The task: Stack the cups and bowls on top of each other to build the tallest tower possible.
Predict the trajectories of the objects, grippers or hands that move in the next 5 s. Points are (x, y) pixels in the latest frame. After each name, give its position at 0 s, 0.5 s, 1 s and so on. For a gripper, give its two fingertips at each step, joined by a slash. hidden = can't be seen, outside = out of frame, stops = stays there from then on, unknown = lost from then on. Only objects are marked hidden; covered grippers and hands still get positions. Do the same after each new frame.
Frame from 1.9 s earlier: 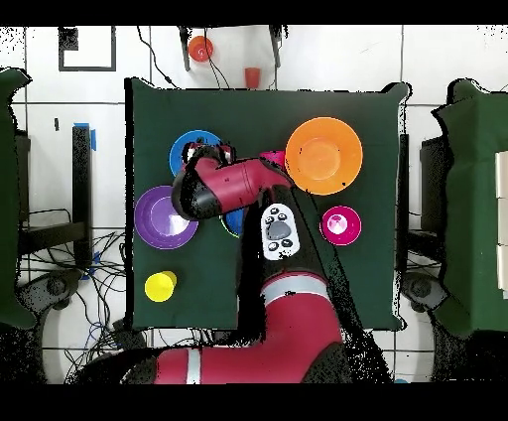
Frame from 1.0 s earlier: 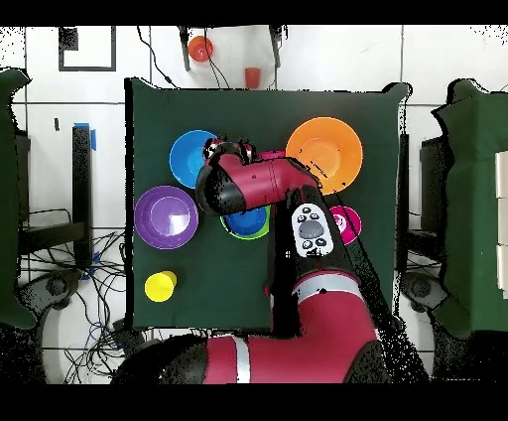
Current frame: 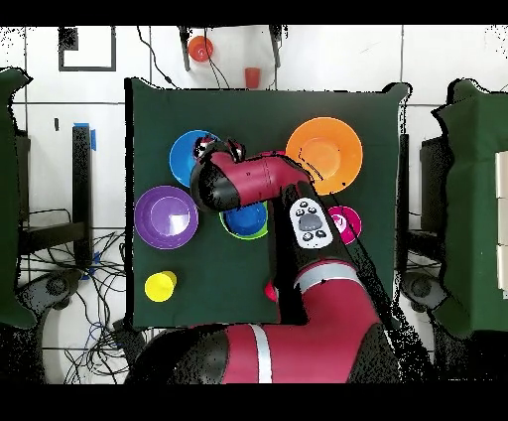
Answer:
light blue bowl: (198, 159) (193, 161) (193, 162) (196, 162) (201, 153) (207, 146) (211, 143) (210, 143) (202, 155) (197, 169) (205, 174)
gripper: (211, 135)/(227, 138) (208, 152)/(222, 154) (209, 161)/(223, 163) (215, 167)/(229, 169) (225, 159)/(227, 159) (232, 153)/(232, 153) (238, 147)/(238, 147) (234, 142)/(234, 142) (220, 152)/(220, 152) (222, 172)/(222, 172) (228, 181)/(228, 181)

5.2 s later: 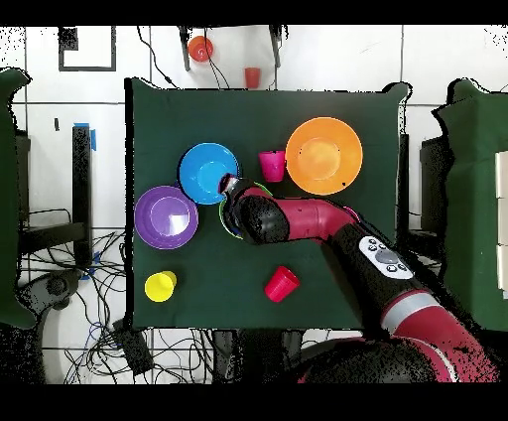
light blue bowl: (210, 173) (205, 162) (197, 162) (193, 160) (192, 158) (191, 155) (191, 146) (189, 145) (191, 159) (212, 172) (218, 187)
gripper: (233, 178)/(233, 178) (230, 167)/(230, 167) (222, 167)/(222, 167) (218, 164)/(218, 164) (217, 163)/(217, 163) (217, 161)/(217, 161) (219, 150)/(219, 150) (218, 151)/(218, 151) (217, 165)/(217, 165) (238, 181)/(238, 181) (244, 197)/(244, 197)

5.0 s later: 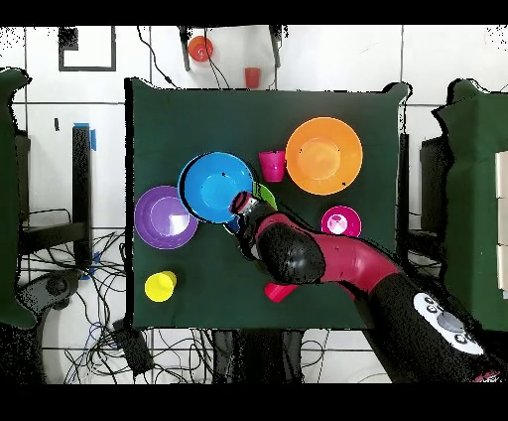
light blue bowl: (218, 187) (217, 193) (225, 195) (225, 194) (223, 195) (221, 194) (222, 193) (226, 186) (235, 177) (239, 170) (239, 163)
gripper: (244, 196)/(244, 196) (243, 202)/(243, 202) (250, 205)/(250, 205) (250, 204)/(250, 204) (248, 204)/(248, 204) (246, 204)/(246, 204) (246, 202)/(246, 202) (252, 194)/(252, 194) (260, 187)/(260, 187) (264, 182)/(264, 182) (266, 175)/(266, 175)

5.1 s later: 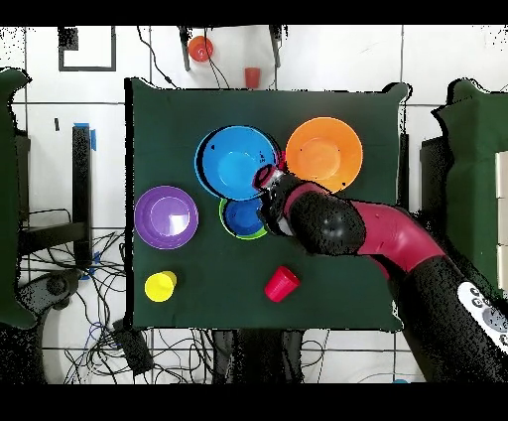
light blue bowl: (238, 162) (226, 142) (233, 132) (242, 132) (245, 130) (241, 132) (234, 134) (239, 137) (250, 139) (244, 126) (227, 102)
gripper: (265, 173)/(265, 173) (254, 151)/(254, 151) (259, 141)/(259, 141) (270, 141)/(270, 141) (272, 141)/(272, 141) (268, 142)/(268, 142) (257, 143)/(257, 143) (266, 143)/(266, 143) (279, 155)/(279, 155) (277, 140)/(277, 140) (259, 113)/(259, 113)

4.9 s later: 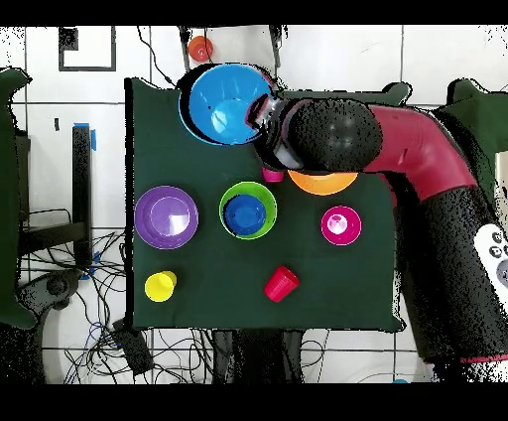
light blue bowl: (229, 104) (219, 93) (222, 92) (230, 95) (237, 98) (238, 103) (240, 108) (238, 114) (238, 117) (239, 115) (240, 112)
gripper: (265, 120)/(265, 120) (252, 103)/(252, 103) (256, 103)/(256, 103) (262, 108)/(262, 108) (269, 110)/(269, 110) (270, 114)/(270, 114) (271, 118)/(271, 118) (268, 123)/(268, 123) (268, 126)/(268, 126) (272, 123)/(272, 123) (274, 121)/(274, 121)

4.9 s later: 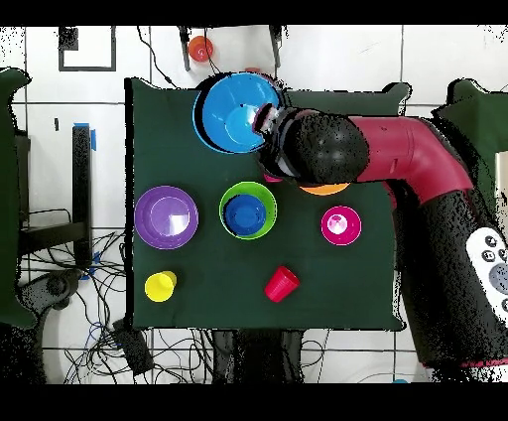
light blue bowl: (240, 112) (240, 112) (240, 114) (244, 126) (250, 134) (254, 149) (255, 160) (250, 163) (246, 167) (244, 170) (243, 171)
gripper: (274, 121)/(274, 121) (274, 121)/(274, 121) (273, 122)/(273, 122) (275, 132)/(275, 132) (282, 141)/(282, 141) (285, 157)/(285, 157) (286, 168)/(286, 168) (282, 170)/(282, 170) (275, 173)/(275, 173) (274, 176)/(274, 176) (273, 177)/(273, 177)

